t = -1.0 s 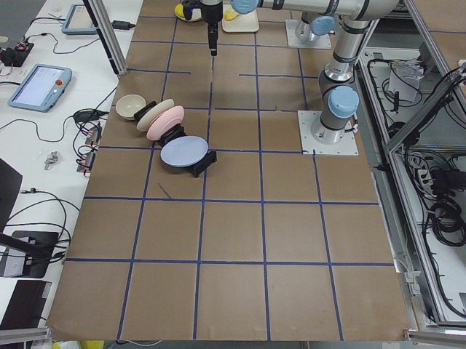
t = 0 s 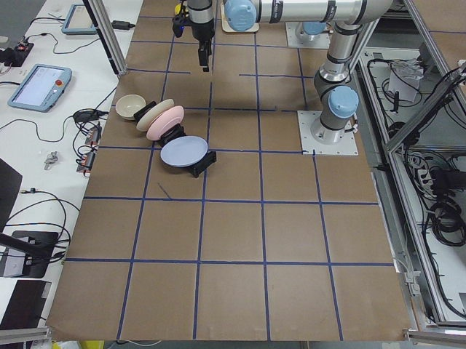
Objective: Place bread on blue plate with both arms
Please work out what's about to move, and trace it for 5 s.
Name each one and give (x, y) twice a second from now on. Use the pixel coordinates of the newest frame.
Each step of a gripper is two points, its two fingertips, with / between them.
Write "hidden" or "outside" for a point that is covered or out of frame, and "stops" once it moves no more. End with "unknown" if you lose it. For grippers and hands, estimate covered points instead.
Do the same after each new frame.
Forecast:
blue plate: (184, 151) (184, 151) (184, 151) (184, 151) (184, 151) (184, 151) (186, 148) (193, 139) (213, 109) (222, 84) (218, 67)
left gripper: (206, 72)/(206, 68) (193, 106)/(194, 102) (180, 139)/(182, 136) (166, 173)/(171, 169) (167, 173)/(171, 170) (168, 173)/(172, 170) (169, 169)/(172, 166) (174, 159)/(176, 156) (196, 125)/(198, 122) (208, 97)/(209, 95) (208, 79)/(209, 76)

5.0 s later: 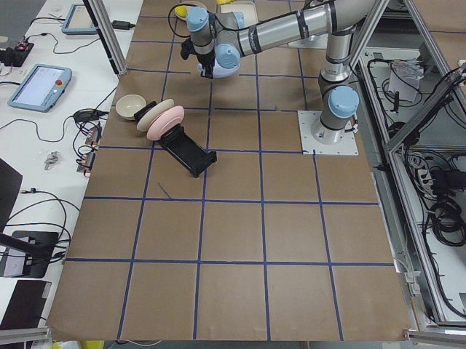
yellow bread: hidden hidden hidden (227, 6) (221, 27) (215, 49) (210, 61) (208, 62) (205, 64) stops
left gripper: (208, 79)/(210, 76) (205, 79)/(206, 76) (202, 79)/(202, 75) (198, 79)/(199, 75) (202, 70)/(203, 67) (206, 62)/(206, 59) (209, 58)/(209, 55) (210, 60)/(210, 57) stops
right gripper: outside outside outside (224, 9)/(222, 3) (219, 30)/(217, 24) (213, 52)/(211, 45) (210, 61)/(208, 54) (210, 59)/(208, 52) (210, 56)/(208, 50) stops

